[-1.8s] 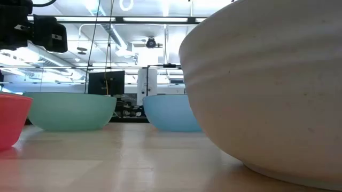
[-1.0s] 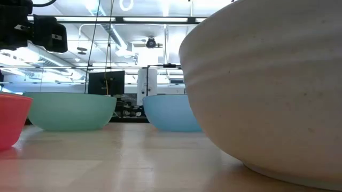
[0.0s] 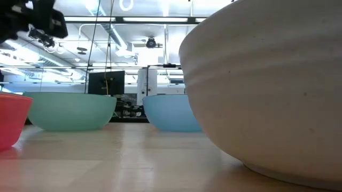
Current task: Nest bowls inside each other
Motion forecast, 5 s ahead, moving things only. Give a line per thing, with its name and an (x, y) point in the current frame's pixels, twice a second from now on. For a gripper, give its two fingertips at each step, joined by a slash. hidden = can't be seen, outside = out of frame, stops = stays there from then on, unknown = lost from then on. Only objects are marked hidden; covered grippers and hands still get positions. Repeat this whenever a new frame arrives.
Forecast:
robot's left gripper: outside outside outside outside (101, 22)/(102, 11) (115, 31)/(120, 28) (105, 43)/(108, 41) (103, 52)/(112, 46) (118, 43)/(129, 31) stops
robot's right gripper: (277, 31)/(275, 34) outside outside outside (258, 13)/(258, 16) (230, 38)/(231, 39) (220, 47)/(225, 52) (217, 49)/(224, 55) (211, 86)/(219, 89) (203, 88)/(210, 93) (203, 87)/(210, 93)

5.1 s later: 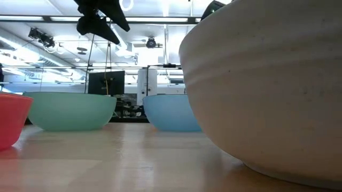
light blue bowl: (182, 113) (180, 113) (185, 103) (148, 45) (116, 39) (82, 42) (82, 77) (83, 100) stops
green bowl: (71, 110) (71, 110) (71, 110) (71, 110) (71, 110) (71, 110) (77, 111) (83, 111) stops
robot's left gripper: (119, 42)/(129, 30) (119, 42)/(129, 30) (119, 42)/(129, 30) (112, 20)/(119, 0) outside outside outside outside outside outside (69, 41)/(78, 31)
robot's right gripper: (205, 92)/(212, 97) (201, 102)/(206, 106) (203, 104)/(203, 104) (165, 61)/(165, 61) (144, 33)/(144, 33) (110, 53)/(110, 53) (108, 82)/(108, 82) (112, 87)/(116, 89) (96, 43)/(100, 47) (97, 40)/(101, 45) (128, 45)/(132, 48)

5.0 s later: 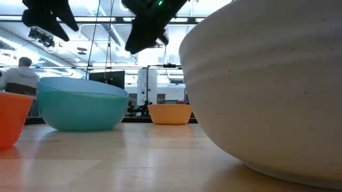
light blue bowl: (83, 100) (83, 100) (83, 100) (83, 100) (83, 100) (82, 100) (82, 100) (82, 100) (83, 100) (96, 100) (103, 100)
green bowl: (83, 111) (83, 111) (83, 111) (83, 111) (83, 111) (83, 111) (83, 111) (83, 111) (84, 111) (97, 110) (104, 110)
robot's left gripper: (69, 41)/(78, 31) (70, 60)/(82, 53) (114, 24)/(122, 10) (134, 4)/outside (97, 67)/(108, 64) (81, 79)/(92, 83) (77, 88)/(89, 90) (83, 76)/(95, 76) (74, 88)/(85, 91) (90, 88)/(104, 86) (104, 59)/(116, 55)
robot's right gripper: (128, 45)/(132, 48) outside outside outside outside outside outside/(189, 2) (184, 3)/(187, 6) (184, 3)/(186, 5) (183, 2)/(186, 5) (174, 22)/(177, 25)

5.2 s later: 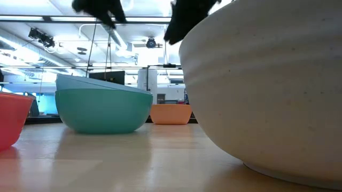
robot's left gripper: (116, 25)/(126, 19) (100, 5)/outside (94, 35)/(104, 31) (92, 66)/(107, 63) (88, 77)/(104, 74) (92, 71)/(108, 66) (86, 76)/(102, 74) (85, 79)/(100, 77) (82, 86)/(97, 86) (113, 19)/(126, 16) (108, 5)/(122, 2)
robot's right gripper: (166, 41)/(169, 44) (170, 58)/(173, 61) (165, 49)/(167, 53) (158, 34)/(161, 38) (158, 33)/(161, 38) (158, 33)/(161, 38) (158, 33)/(160, 37) (158, 32)/(160, 37) (158, 32)/(160, 37) (173, 58)/(176, 61) (172, 90)/(174, 90)

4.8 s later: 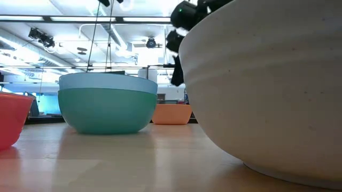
orange bowl: (170, 114) (170, 114) (170, 114) (170, 114) (171, 113) (173, 112) (178, 114) (184, 112) (173, 71) (184, 69) (195, 67)
robot's left gripper: (108, 5)/(122, 2) (109, 5)/(122, 2) (109, 5)/(122, 2) (109, 5)/(122, 2) (109, 5)/(122, 2) (109, 5)/(122, 2) (109, 5)/(122, 2) (109, 5)/(122, 2) (110, 4)/(123, 1) (109, 5)/(119, 4) (106, 8)/(115, 6)
robot's right gripper: (173, 83)/(175, 84) (165, 84)/(168, 84) (172, 95)/(177, 95) (168, 93)/(173, 96) (170, 102)/(175, 104) (172, 103)/(176, 104) (174, 119)/(178, 120) (177, 117)/(177, 117) (160, 62)/(160, 62) (166, 51)/(166, 51) (196, 64)/(196, 64)

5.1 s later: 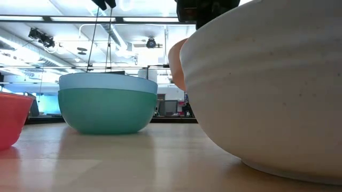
light blue bowl: (108, 97) (108, 97) (108, 97) (108, 97) (108, 97) (108, 97) (109, 94) (111, 93) (114, 93) stops
green bowl: (107, 110) (107, 110) (107, 110) (107, 110) (107, 110) (107, 110) (109, 110) (111, 110) (114, 110) stops
orange bowl: (197, 66) (200, 75) (203, 83) (185, 65) (164, 47) (137, 29) (135, 54) (134, 57) (115, 89) stops
robot's left gripper: (105, 9)/(114, 7) (102, 7)/(111, 3) (94, 11)/(103, 6) (88, 22)/(97, 21) (85, 18)/(92, 16) (86, 11)/(93, 7) stops
robot's right gripper: (199, 64)/(199, 64) (208, 91)/(208, 91) (204, 88)/(204, 88) (186, 76)/(186, 76) (140, 13)/(140, 13) outside (117, 41)/(117, 41) (117, 41)/(118, 44) (115, 32)/(119, 43) (218, 39)/(219, 43) (288, 48)/(287, 49)

